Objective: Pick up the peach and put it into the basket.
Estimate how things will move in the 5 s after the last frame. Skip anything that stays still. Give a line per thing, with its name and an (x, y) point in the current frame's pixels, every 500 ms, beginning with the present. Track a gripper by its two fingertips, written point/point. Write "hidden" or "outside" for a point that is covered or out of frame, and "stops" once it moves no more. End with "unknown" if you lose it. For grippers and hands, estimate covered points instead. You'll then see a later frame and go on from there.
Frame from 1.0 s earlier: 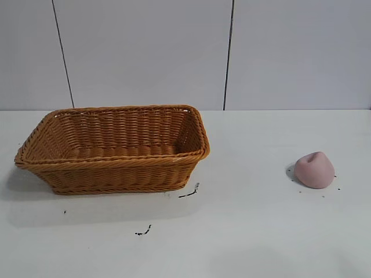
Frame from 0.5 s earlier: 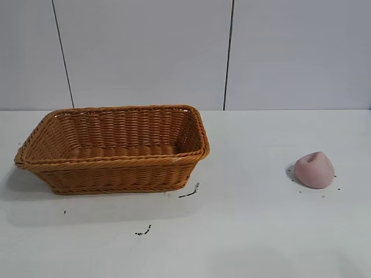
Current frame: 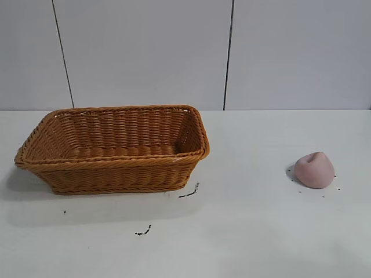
pink peach: (314, 170) (314, 170) (314, 170) (314, 170) (314, 170) (316, 157) (318, 134) (321, 108) (310, 37) (240, 40) (165, 73)
black robot gripper: outside outside (315, 116)/(370, 115) (308, 133)/(364, 133) (296, 163)/(351, 163) (297, 161)/(342, 161) (308, 140)/(336, 136) (318, 115)/(330, 108) (307, 45)/(321, 36) (237, 48)/(251, 38) (161, 82)/(179, 69)

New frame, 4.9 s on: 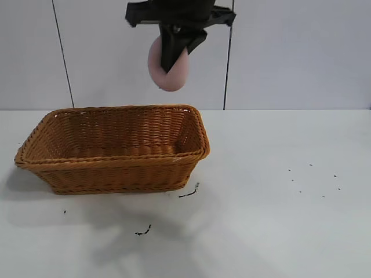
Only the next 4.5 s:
pink peach: (168, 63) (156, 106) (143, 148) (139, 150) stops
black robot gripper: (166, 73)/(181, 60) (144, 110)/(171, 97) (122, 147)/(162, 135) (117, 86)/(167, 77) (213, 71)/(258, 66) (276, 57)/(324, 56) (310, 23)/(363, 23) (368, 15)/(370, 16) outside outside

